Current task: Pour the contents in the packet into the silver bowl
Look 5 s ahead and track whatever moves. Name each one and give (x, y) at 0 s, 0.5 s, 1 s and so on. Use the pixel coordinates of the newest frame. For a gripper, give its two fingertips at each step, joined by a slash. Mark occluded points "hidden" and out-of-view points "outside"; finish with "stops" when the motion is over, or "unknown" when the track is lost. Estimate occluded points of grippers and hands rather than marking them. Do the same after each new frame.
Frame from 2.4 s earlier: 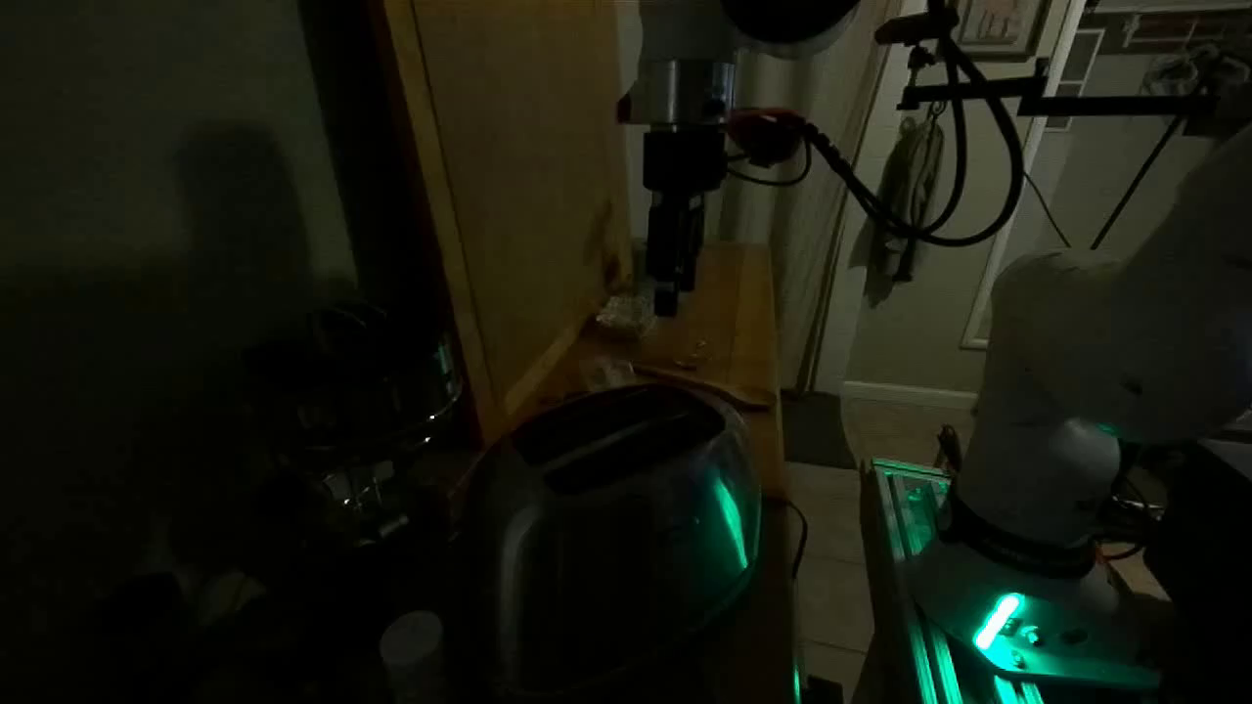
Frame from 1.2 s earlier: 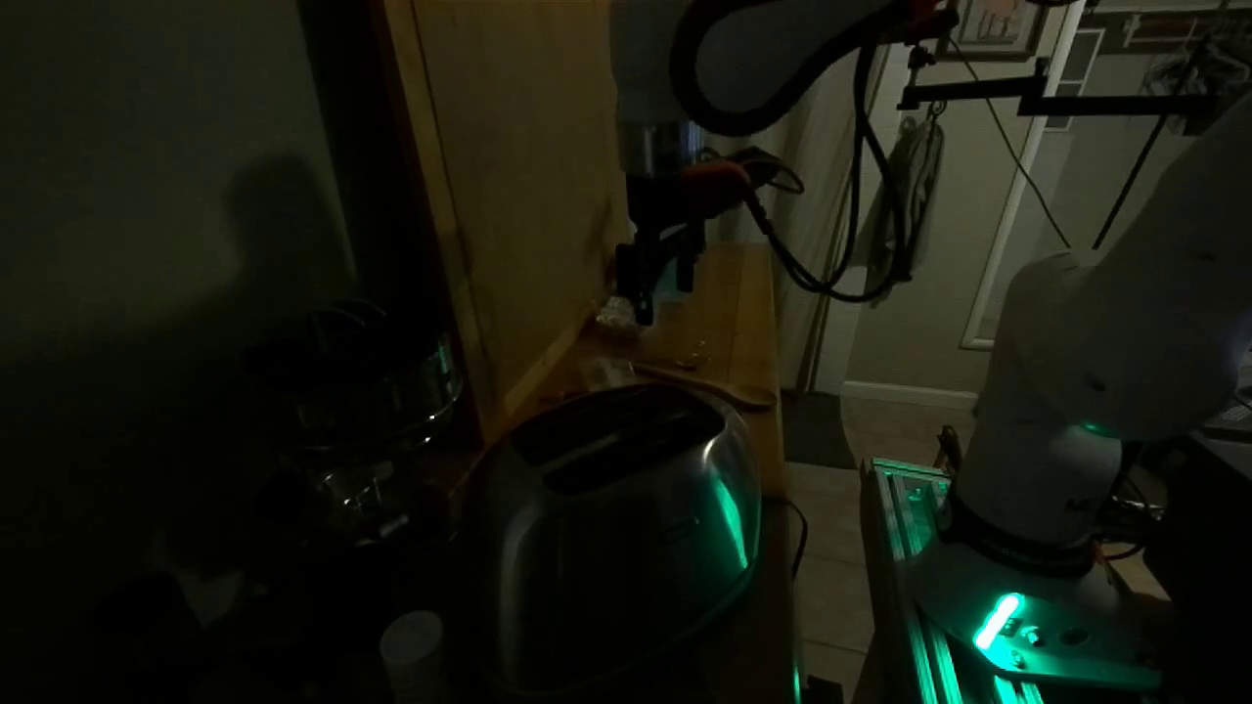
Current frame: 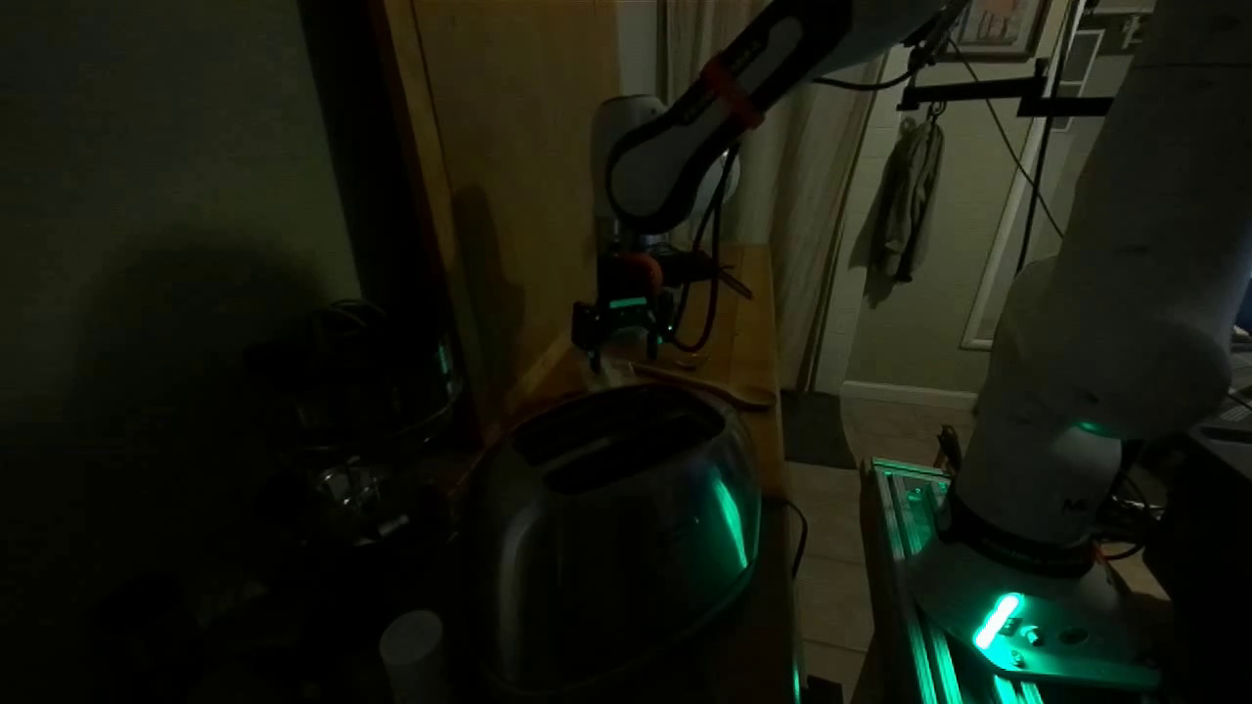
clear plastic packet: (608, 377) (608, 377) (608, 377) (611, 374) (614, 370) (617, 365) (630, 352) (643, 354) (657, 359) (670, 363) (669, 368)
gripper: (649, 357)/(598, 370) (622, 366)/(574, 371) (611, 372)/(584, 375) (617, 373)/(588, 380) (606, 376)/(602, 377) (611, 352)/(610, 353) (625, 337)/(623, 337) (635, 331)/(634, 332) (650, 332)/(649, 332) (665, 350)/(663, 350) (672, 363)/(671, 363)

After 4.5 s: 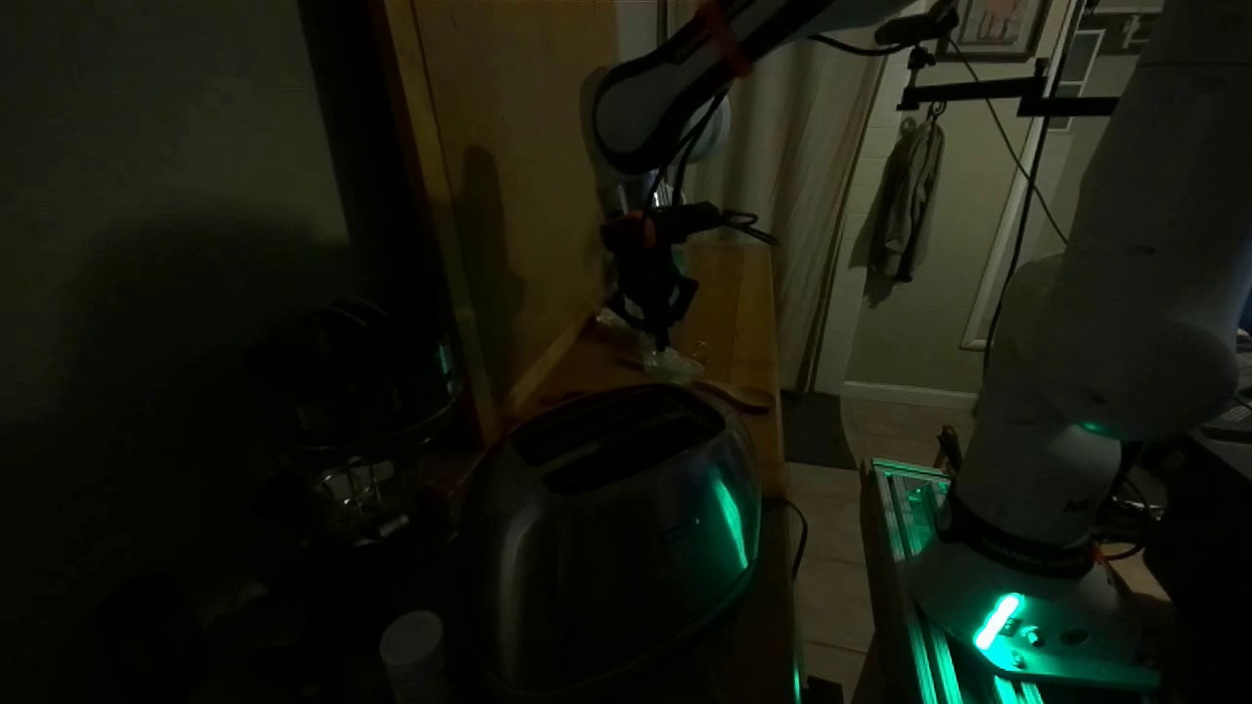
gripper: (666, 351)/(664, 352) (672, 363)/(670, 363) (661, 364)/(659, 364) (670, 370)/(668, 370) (667, 372)/(665, 373) (667, 369)/(666, 369) (688, 370)/(686, 370) (679, 362)/(677, 362) (679, 355)/(677, 355) stops

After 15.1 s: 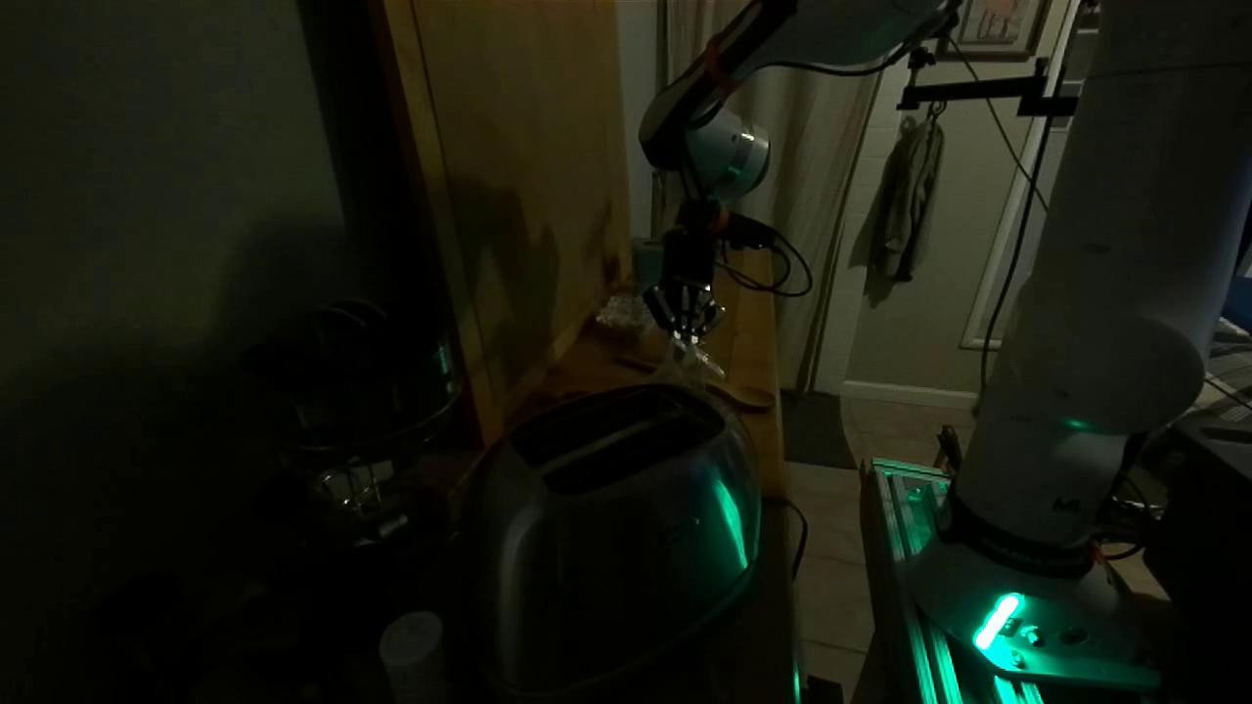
clear plastic packet: (685, 364) (685, 364) (684, 362) (690, 359) (683, 352) (672, 356) (662, 359) (652, 363) (632, 372) (614, 364) (604, 363)
gripper: (685, 362)/(684, 362) (685, 361)/(684, 361) (685, 358)/(684, 358) (693, 355)/(692, 355) (688, 347)/(687, 346) (668, 331)/(667, 330) (644, 344)/(643, 345) (648, 350)/(646, 350) (647, 359)/(629, 362) (650, 345)/(605, 349) (650, 337)/(597, 339)

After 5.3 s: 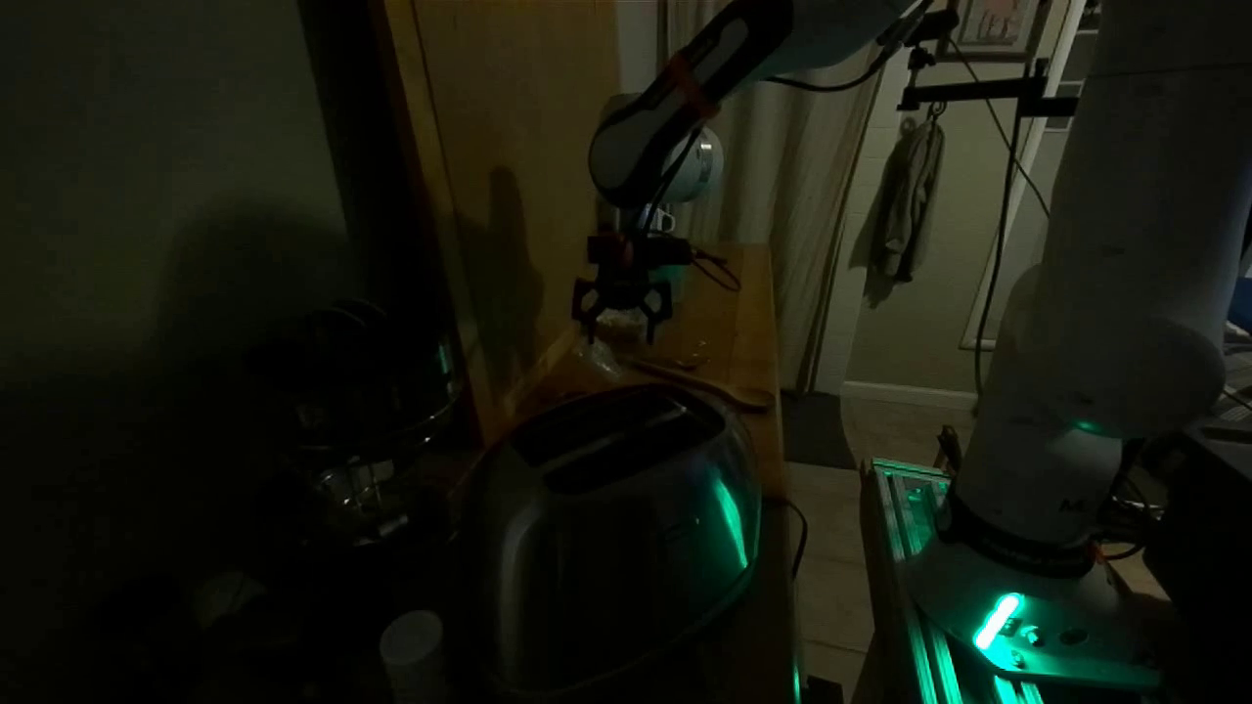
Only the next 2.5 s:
clear plastic packet: (599, 362) (606, 372) (613, 381) stops
gripper: (648, 343)/(594, 344) (649, 374)/(596, 376) (636, 371)/(584, 370) (638, 322)/(587, 318) (663, 267)/(609, 264) (671, 251)/(616, 248)

